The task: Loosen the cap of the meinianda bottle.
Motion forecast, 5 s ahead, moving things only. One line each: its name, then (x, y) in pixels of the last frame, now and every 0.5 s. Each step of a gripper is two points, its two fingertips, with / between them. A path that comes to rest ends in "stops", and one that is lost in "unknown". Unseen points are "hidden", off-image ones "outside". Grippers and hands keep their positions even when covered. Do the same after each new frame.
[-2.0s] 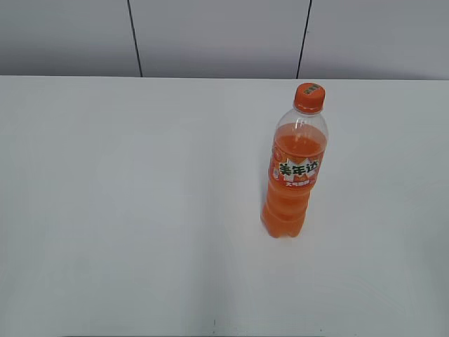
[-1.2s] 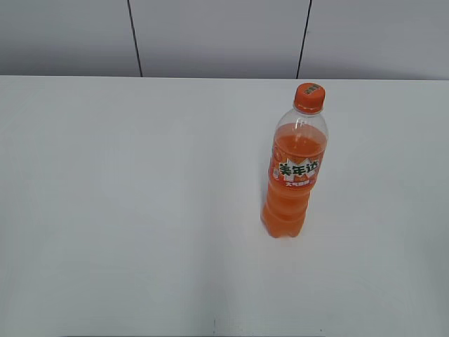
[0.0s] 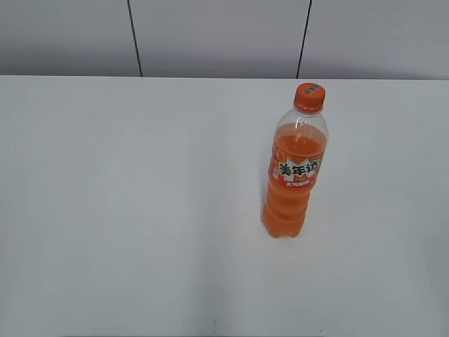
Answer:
robot's left gripper: outside outside outside outside outside outside outside outside (4, 89)/(30, 96) (87, 115)/(104, 127) (142, 144)/(147, 167)

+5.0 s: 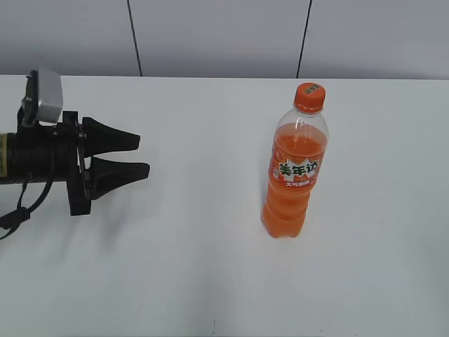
robot's left gripper: (142, 144)/(147, 167) (186, 155)/(191, 184) (225, 152)/(231, 180) (265, 160)/(272, 189) (286, 178)/(293, 208) (299, 174)/(307, 204) (299, 177)/(306, 201) stops

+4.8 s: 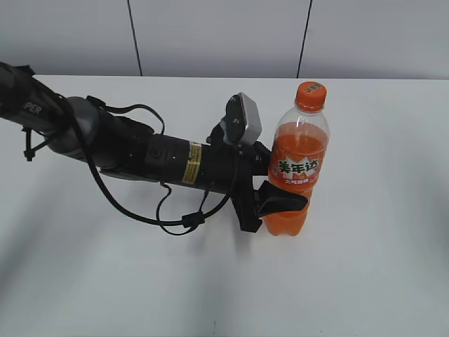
robot's right gripper: outside outside (393, 51)/(427, 54) (308, 67)/(341, 67) (298, 86)/(330, 84) (294, 96)/(326, 94) (298, 98)/(320, 97) (302, 104)/(316, 92) (312, 108)/(306, 89) (317, 108)/(303, 89) (315, 111)/(296, 76)

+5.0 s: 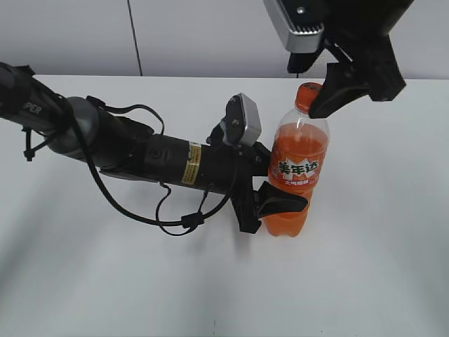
robot's right gripper: (316, 111)/(296, 73) (317, 85)/(320, 42) (295, 66)/(341, 59) (295, 77)/(342, 77) (293, 88)/(333, 88) (290, 99)/(326, 98) (297, 100)/(319, 98) (304, 107)/(311, 92) (313, 110)/(304, 91) (314, 110)/(302, 91) (317, 115)/(299, 83)

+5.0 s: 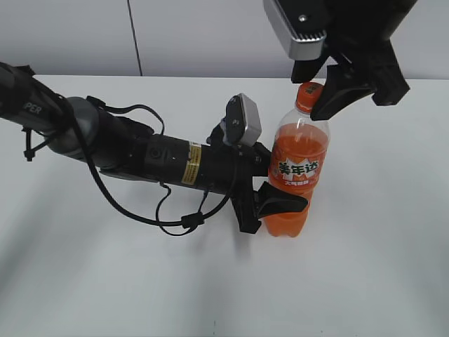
robot's right gripper: (318, 115)/(299, 84) (331, 80)/(326, 43) (314, 51)/(354, 49) (296, 85)/(334, 83) (291, 101)/(324, 98) (298, 102)/(318, 97) (309, 111)/(306, 92) (313, 112)/(304, 92) (319, 110)/(305, 77) (320, 20)/(348, 2) (303, 29)/(344, 33)

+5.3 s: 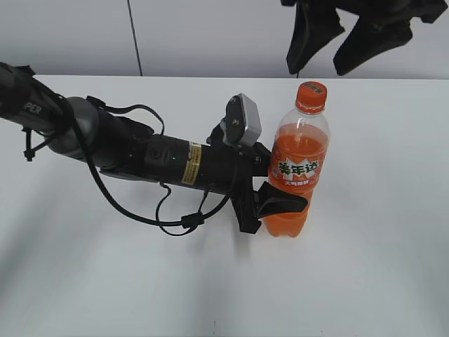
orange bottle cap: (311, 95) (311, 96) (311, 96) (311, 97) (311, 95) (312, 79) (316, 56) (329, 61) (357, 88) (385, 115) (406, 135)
robot's right gripper: (295, 72)/(334, 73) (298, 86)/(336, 86) (296, 97)/(326, 96) (302, 101)/(319, 93) (315, 106)/(305, 87) (315, 89)/(305, 69) (315, 64)/(319, 45) (308, 56)/(327, 51) (367, 39)/(387, 38) (405, 77)/(425, 77) (389, 151)/(407, 149)

